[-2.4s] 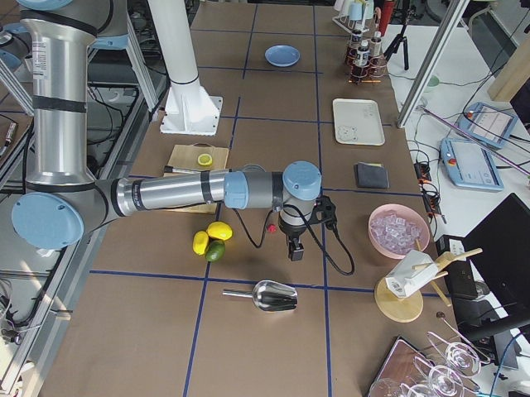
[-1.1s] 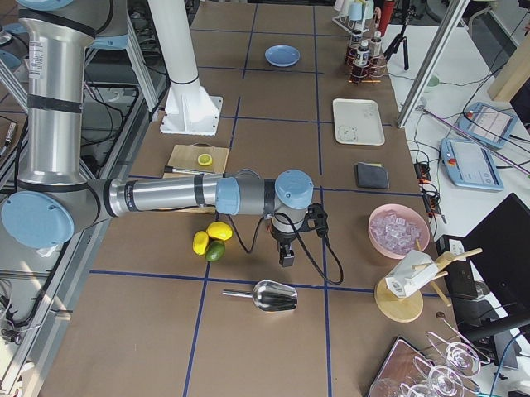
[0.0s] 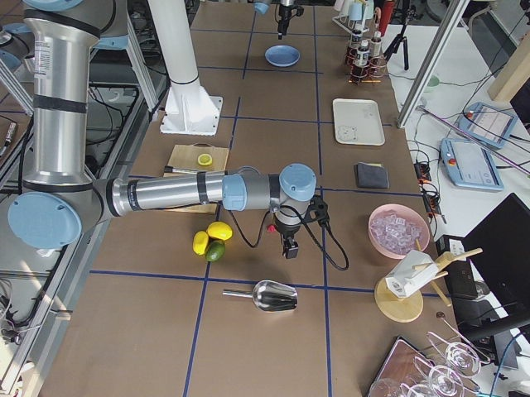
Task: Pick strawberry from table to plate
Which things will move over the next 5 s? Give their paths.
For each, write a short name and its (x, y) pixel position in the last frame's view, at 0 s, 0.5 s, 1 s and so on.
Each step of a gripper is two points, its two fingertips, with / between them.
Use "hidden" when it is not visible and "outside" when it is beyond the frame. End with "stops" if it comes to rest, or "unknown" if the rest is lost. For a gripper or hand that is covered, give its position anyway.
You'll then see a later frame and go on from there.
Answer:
blue plate: (282, 56) (282, 56) (287, 58) (291, 63) (286, 88) (281, 112) (280, 116) stops
left gripper: (291, 257)/(287, 252) (291, 258)/(287, 253) (291, 258)/(287, 253) (291, 258)/(287, 253) (291, 257)/(287, 252) (291, 256)/(287, 252) (290, 248)/(287, 243) (289, 239)/(287, 233) (285, 235)/(284, 229) (280, 234)/(278, 229) (274, 234)/(273, 229)
right gripper: (280, 39)/(282, 36) (280, 46)/(282, 44) (286, 49)/(287, 47) (291, 55)/(291, 52) (284, 78)/(284, 75) (276, 102)/(277, 98) (277, 100)/(276, 96) (278, 94)/(276, 89) (279, 90)/(277, 86) stops

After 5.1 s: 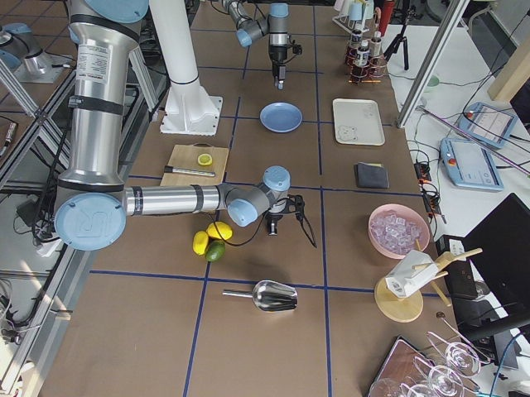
left gripper: (272, 234)/(272, 229) (275, 182)/(275, 178) (277, 130)/(279, 126) (277, 116)/(280, 113) (277, 118)/(280, 115) (277, 120)/(281, 117) (277, 123)/(280, 119) (276, 125)/(280, 120) (279, 146)/(282, 142) (285, 183)/(286, 178) (289, 216)/(288, 211)
right gripper: (280, 88)/(277, 84) (280, 74)/(278, 69) (281, 59)/(278, 55) (282, 57)/(279, 53) (283, 60)/(280, 55) (284, 63)/(281, 58) (284, 64)/(281, 59) (284, 64)/(281, 59) (285, 55)/(282, 51) (285, 39)/(284, 35) outside

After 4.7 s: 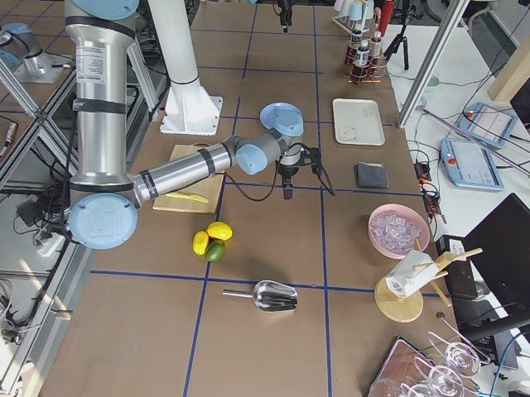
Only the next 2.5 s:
left gripper: (288, 198)/(287, 194) (290, 230)/(288, 224) (292, 261)/(289, 255) (291, 279)/(288, 273) (286, 279)/(283, 273) (282, 278)/(280, 273)

